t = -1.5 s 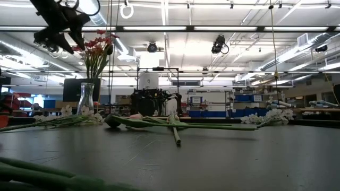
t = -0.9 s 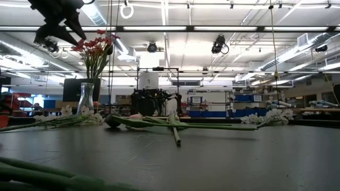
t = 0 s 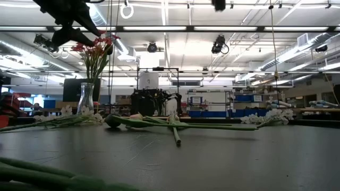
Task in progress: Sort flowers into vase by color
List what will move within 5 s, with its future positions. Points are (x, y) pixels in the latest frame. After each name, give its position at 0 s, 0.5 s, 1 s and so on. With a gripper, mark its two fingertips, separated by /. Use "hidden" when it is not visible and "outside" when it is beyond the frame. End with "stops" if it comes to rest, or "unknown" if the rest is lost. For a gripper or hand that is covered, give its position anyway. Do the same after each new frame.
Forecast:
dark purple tulip: (173, 125) (173, 125) (173, 125) (173, 125) (173, 125) (165, 118) (164, 71) (163, 17) (167, 4) (171, 2) (167, 3)
red flower sprig: (42, 177) (42, 177) (42, 177) (42, 177) (42, 177) (36, 179) stops
robot's left gripper: (94, 46)/(100, 37) (98, 56)/(103, 47) (94, 58)/(97, 49) (94, 57)/(95, 48) (94, 56)/(95, 46) (94, 56)/(96, 46) (111, 26)/(113, 14) (128, 11)/outside outside outside outside
robot's right gripper: outside (168, 54)/(171, 61) (144, 94)/(150, 100) (143, 113)/(151, 115) (152, 129)/(158, 129) (155, 128)/(155, 128) (148, 65)/(149, 65) (161, 9)/(161, 9) outside outside outside

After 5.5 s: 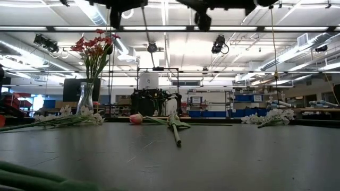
dark purple tulip: (143, 10) (134, 11) (128, 16) (114, 22) (97, 24) (83, 23) (79, 25) (84, 34) (87, 47) (88, 55) (89, 63)
robot's left gripper: (148, 3)/(148, 2) (137, 4)/(137, 3) (133, 7)/(133, 7) (120, 14)/(120, 14) (106, 20)/(106, 19) (81, 17)/(81, 16) (87, 20)/(88, 20) (91, 27)/(91, 27) (87, 46)/(88, 46) (87, 60)/(95, 58) (84, 62)/(95, 58)

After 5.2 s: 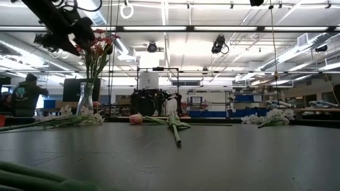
red flower sprig: (35, 180) (35, 180) (35, 180) (35, 180) (35, 180) (35, 180) (35, 180) (35, 180) (35, 180) (39, 164) (50, 123)
robot's left gripper: (79, 55)/(90, 52) (59, 57)/(69, 53) (58, 62)/(68, 56) (67, 76)/(75, 69) (69, 68)/(76, 57) (58, 48)/(60, 31) outside outside outside outside outside
robot's right gripper: outside outside outside outside outside outside/(176, 4) outside/(148, 21) outside/(84, 11) outside outside outside

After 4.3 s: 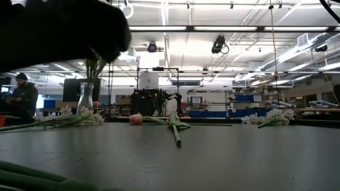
red flower sprig: (35, 180) (46, 139) (57, 99) (66, 66) hidden hidden hidden hidden hidden (81, 4) (77, 6)
robot's right gripper: outside outside outside/(1, 167) (103, 62)/(105, 63) outside outside outside outside outside outside outside

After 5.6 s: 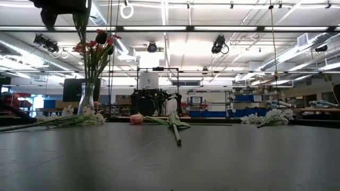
red flower sprig: (81, 19) (89, 39) (81, 33) (74, 23) (75, 21) (77, 29) (79, 43) (81, 57) (82, 61) stops
robot's left gripper: (88, 12)/(88, 11) (94, 35)/(94, 35) (91, 32)/(92, 32) (67, 11)/(68, 11) (81, 19)/(81, 19) (80, 29)/(81, 29) (83, 37)/(84, 37) (81, 51)/(83, 51) (78, 61)/(90, 60) (56, 64)/(73, 62) (38, 76)/(61, 71)

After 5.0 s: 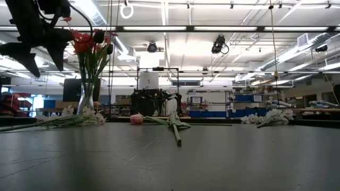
white flower sprig: (268, 119) (268, 119) (268, 119) (268, 119) (268, 119) (268, 119) (268, 119) (268, 119) (267, 117) (254, 118) (226, 95)
robot's left gripper: (38, 76)/(61, 71) (55, 81)/(78, 73) (65, 89)/(91, 80) (107, 94)/(132, 74) (134, 74)/(152, 44) (117, 78)/(131, 46) (112, 82)/(124, 53) (115, 86)/(130, 63) (117, 88)/(134, 65) (117, 87)/(136, 65) (118, 87)/(137, 63)
robot's right gripper: outside outside outside outside outside outside (223, 30)/(228, 38) (264, 95)/(272, 95) (268, 123)/(276, 123) (259, 124)/(264, 124) (231, 108)/(232, 108)

